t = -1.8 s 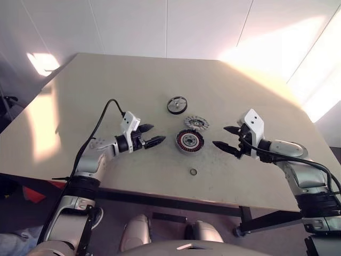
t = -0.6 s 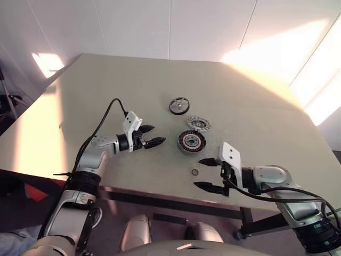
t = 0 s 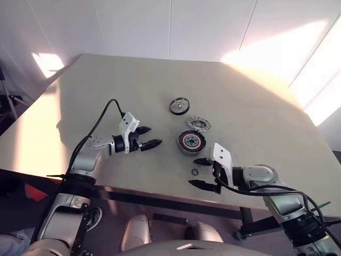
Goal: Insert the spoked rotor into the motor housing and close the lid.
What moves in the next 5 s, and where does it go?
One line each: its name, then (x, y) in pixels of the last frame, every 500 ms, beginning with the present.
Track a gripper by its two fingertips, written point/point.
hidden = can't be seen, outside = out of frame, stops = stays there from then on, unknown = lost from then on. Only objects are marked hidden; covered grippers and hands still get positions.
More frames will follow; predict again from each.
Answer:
small metal ring bearing: (195, 172) (197, 169) (195, 158) (193, 146) (192, 140) stops
right gripper: (193, 161)/(188, 181) (195, 164)/(193, 171) (194, 153)/(191, 159) (193, 142)/(190, 148) (193, 135)/(189, 142) (194, 132)/(188, 143) (194, 129)/(188, 144) (193, 137)/(190, 139) (191, 137)/(189, 140) (191, 133)/(189, 135) (191, 134)/(189, 136)

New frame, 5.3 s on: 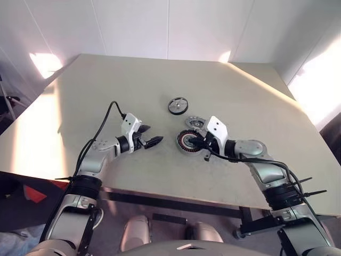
left gripper: (151, 126)/(164, 137) (151, 126)/(164, 137) (151, 126)/(164, 136) (150, 125)/(164, 135) (149, 125)/(163, 134) (150, 124)/(163, 132) (155, 118)/(168, 121) (172, 105)/(180, 105) (173, 100)/(180, 100) stops
right gripper: (191, 138)/(188, 140) (191, 133)/(189, 136) (190, 131)/(188, 134) (191, 128)/(189, 130) (190, 134)/(187, 137) (187, 130)/(185, 132) (196, 106)/(194, 108) (202, 105)/(200, 107) (206, 103)/(204, 105) (210, 102)/(209, 104) (213, 99)/(211, 101)

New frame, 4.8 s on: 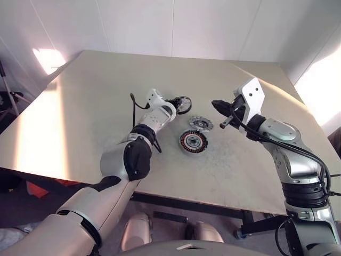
spoked rotor: (182, 105) (181, 105) (181, 103) (182, 106) (182, 109) (184, 108) (190, 94) (197, 81) (199, 119) (197, 139) (195, 140)
left gripper: (176, 99)/(182, 101) (173, 99)/(180, 101) (143, 105)/(148, 105) (142, 109)/(146, 109) (140, 114)/(144, 114) (140, 117)/(144, 117) (142, 118)/(146, 118) (144, 119)/(148, 119) (149, 121)/(152, 121) stops
right gripper: (213, 100)/(211, 102) (214, 98)/(212, 100) (186, 94)/(180, 101) (183, 99)/(178, 105) (180, 104)/(176, 109) (179, 105)/(176, 109) (187, 95)/(183, 99) (194, 84)/(189, 89) (198, 124)/(193, 128) (197, 143)/(193, 149) (195, 135)/(192, 145)

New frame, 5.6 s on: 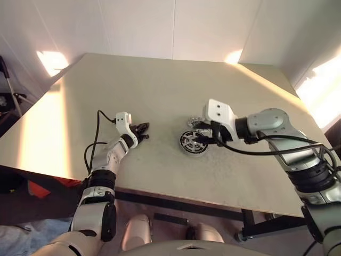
spoked rotor: (193, 141) (193, 141) (195, 142) (193, 142) (191, 141) (188, 141) (189, 133) (185, 134) (181, 135) (179, 136) (183, 137)
motor housing with copper coils: (193, 143) (193, 143) (195, 145) (193, 143) (191, 143) (188, 143) (188, 134) (185, 135) (181, 137) (179, 138) (183, 139)
gray metal lid: (200, 124) (199, 124) (201, 125) (199, 124) (197, 124) (194, 124) (213, 142) (214, 149) (210, 149) (207, 144) (210, 143)
right gripper: (193, 127)/(192, 140) (189, 134)/(184, 145) (198, 126)/(195, 137) (210, 124)/(213, 134) (201, 134)/(210, 143) (197, 135)/(203, 146) (196, 137)/(200, 143) (193, 139)/(197, 144) (190, 139)/(194, 145) (189, 124)/(190, 139) (206, 129)/(198, 136)

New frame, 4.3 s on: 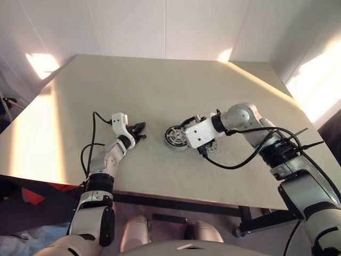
spoked rotor: (177, 136) (182, 137) (185, 137) (184, 138) (184, 138) (184, 138) (184, 138) (183, 138) stops
motor housing with copper coils: (177, 138) (182, 139) (185, 139) (184, 139) (184, 139) (184, 139) (184, 139) (183, 139) stops
gray metal lid: (206, 144) (209, 143) (212, 143) (212, 144) (212, 142) (197, 125) (192, 126) (189, 129) (188, 128) (187, 128) (187, 131)
left gripper: (142, 123)/(146, 123) (149, 125)/(153, 125) (157, 126)/(160, 127) (157, 127)/(160, 128) (157, 129)/(160, 130) (157, 128)/(160, 129) (157, 128)/(160, 129) stops
right gripper: (180, 126)/(188, 144) (204, 121)/(193, 131) (208, 143)/(205, 143) (211, 156)/(208, 156) (206, 137)/(208, 141) (187, 113)/(191, 120) (190, 115)/(182, 124) (196, 120)/(180, 129) (197, 119)/(181, 127) (194, 121)/(181, 129) (192, 124)/(181, 133)

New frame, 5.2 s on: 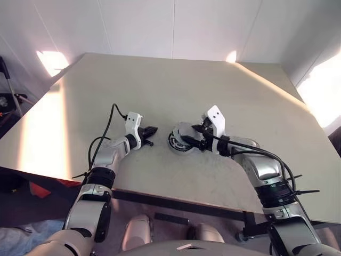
gray metal lid: (186, 134) (187, 137) (185, 139) (184, 141) (185, 141) (184, 142) (184, 141) (186, 140) (186, 141) stops
left gripper: (155, 127)/(158, 128) (154, 127)/(158, 128) (154, 127)/(157, 128) (153, 127)/(157, 129) (164, 125)/(167, 125) (176, 132)/(180, 133) (175, 134)/(179, 135) stops
right gripper: (191, 126)/(180, 137) (190, 129)/(180, 141) (189, 131)/(179, 143) (187, 132)/(178, 146) (188, 132)/(179, 146) (187, 133)/(178, 146) (189, 129)/(179, 143) (198, 120)/(186, 131) (206, 119)/(194, 125) (204, 133)/(197, 136) (200, 142)/(196, 144)

